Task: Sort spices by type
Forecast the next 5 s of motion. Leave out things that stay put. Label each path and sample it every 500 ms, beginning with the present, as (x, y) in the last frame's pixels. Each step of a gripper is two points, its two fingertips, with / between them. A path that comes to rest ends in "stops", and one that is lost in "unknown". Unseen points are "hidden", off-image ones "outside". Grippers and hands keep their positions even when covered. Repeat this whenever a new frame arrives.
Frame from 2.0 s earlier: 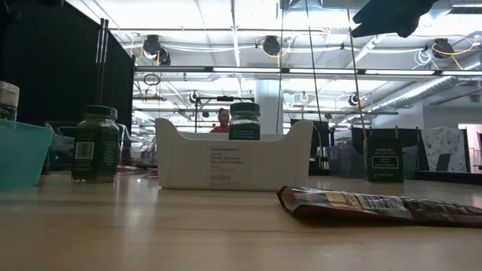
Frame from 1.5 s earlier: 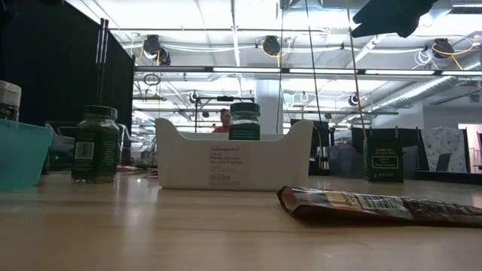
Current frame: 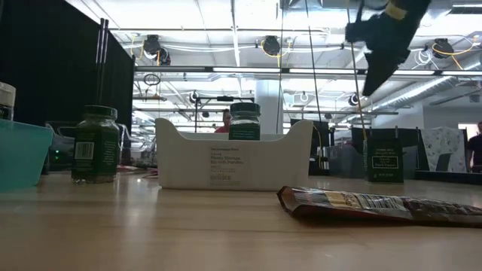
dark green black pepper tin: (384, 160) (384, 160) (384, 160) (388, 154) (350, 100) (371, 122) (376, 137) (373, 147) (370, 156) (369, 160) (368, 161)
robot's left gripper: (153, 4)/(153, 4) (171, 16)/(171, 16) (170, 19)/(171, 19) (171, 19)/(171, 19) (171, 18)/(171, 19) (171, 18)/(171, 18) (171, 19)/(172, 19) (172, 20)/(173, 20) stops
robot's right gripper: (363, 96)/(366, 96) (381, 128)/(373, 127) (385, 152)/(374, 149) (384, 151)/(381, 151) (343, 86)/(345, 87) (374, 104)/(380, 103) (374, 127)/(380, 126) (368, 135)/(375, 134) (368, 142)/(374, 142) (367, 147)/(373, 147) (366, 147)/(375, 147)

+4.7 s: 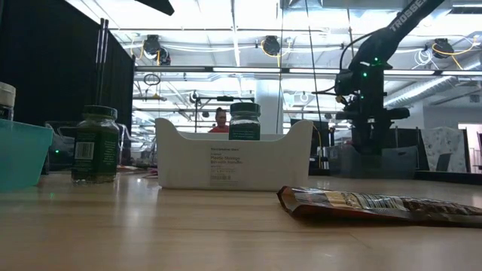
robot's left gripper: (174, 23)/(174, 23) (174, 23)/(174, 23) (174, 23)/(174, 23) (174, 23)/(174, 23) (175, 25)/(175, 25) (175, 26)/(176, 26) (175, 26)/(176, 26) (177, 26)/(177, 26) outside outside (308, 60)/(310, 60)
robot's right gripper: (366, 147)/(375, 147) (364, 145)/(373, 144) (355, 107)/(363, 107) (361, 75)/(369, 76) (361, 137)/(361, 137) (355, 152)/(355, 152) (360, 145)/(360, 145) (354, 97)/(354, 97) (357, 42)/(357, 42) outside outside

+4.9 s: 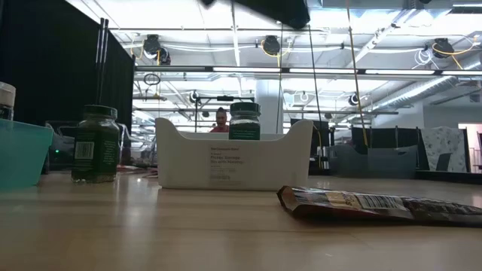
orange and brown seasoning packet: (383, 206) (383, 206) (383, 206) (383, 206) (383, 206) (383, 206) (382, 202) (378, 196) (372, 190) (366, 184) (361, 3)
robot's left gripper: (308, 39)/(308, 39) (324, 72)/(351, 58) (359, 85)/(422, 62) (355, 134)/(423, 147) (349, 137)/(413, 152) (338, 189)/(390, 234) (330, 221)/(355, 255) (331, 235)/(336, 243) (320, 202)/(323, 208) (317, 202)/(320, 207) (328, 1)/outside
robot's right gripper: outside outside outside (384, 1)/(384, 1) stops

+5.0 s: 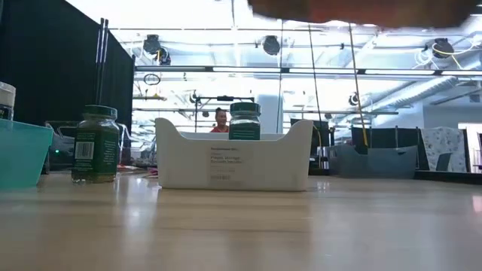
orange and brown seasoning packet: (361, 3) (188, 22) (134, 78) (105, 123) (97, 144) (94, 149) (93, 150) (92, 151) (89, 154) hidden hidden
robot's left gripper: (328, 1)/outside (179, 28)/(181, 28) (142, 87)/(144, 89) (105, 123)/(107, 124) (93, 129)/(98, 133) (97, 131)/(101, 135) (98, 131)/(103, 135) (95, 128)/(106, 138) (87, 121)/(98, 133) (102, 109)/(112, 120) (163, 126)/(167, 127)
robot's right gripper: (385, 4)/(385, 4) (381, 7)/(381, 7) (372, 20)/(372, 20) (368, 24)/(368, 24) stops

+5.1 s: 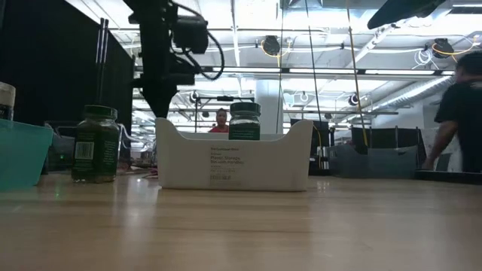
robot's left gripper: (163, 128)/(164, 128) (151, 150)/(151, 150) (145, 149)/(145, 149) (153, 129)/(153, 130) (188, 81)/(188, 81) (111, 94)/(112, 94) (103, 94)/(112, 95) (87, 100)/(110, 103) (90, 101)/(113, 103) (93, 101)/(116, 103) (90, 101)/(117, 104)
robot's right gripper: (369, 26)/(369, 26) (369, 27)/(369, 27) (369, 27)/(369, 27) (370, 27)/(370, 27) (372, 43)/(372, 43) (368, 37)/(368, 37) (368, 38)/(368, 38) (372, 41)/(372, 41) stops

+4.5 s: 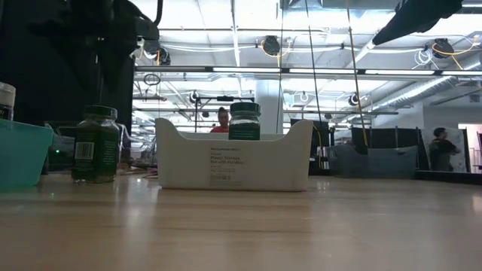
green-lidded spice jar: (96, 145) (96, 145) (96, 145) (96, 145) (91, 145) (92, 144) (116, 116) (166, 69) (206, 56) (204, 100) (207, 125)
robot's left gripper: (93, 101)/(116, 103) (90, 101)/(117, 104) (97, 104)/(127, 105) (89, 115)/(120, 118) (88, 123)/(118, 126) (84, 137)/(113, 140) (91, 127)/(111, 130) (196, 42)/(204, 28) (203, 57)/(206, 46) (207, 100)/(207, 96) (209, 130)/(206, 129)

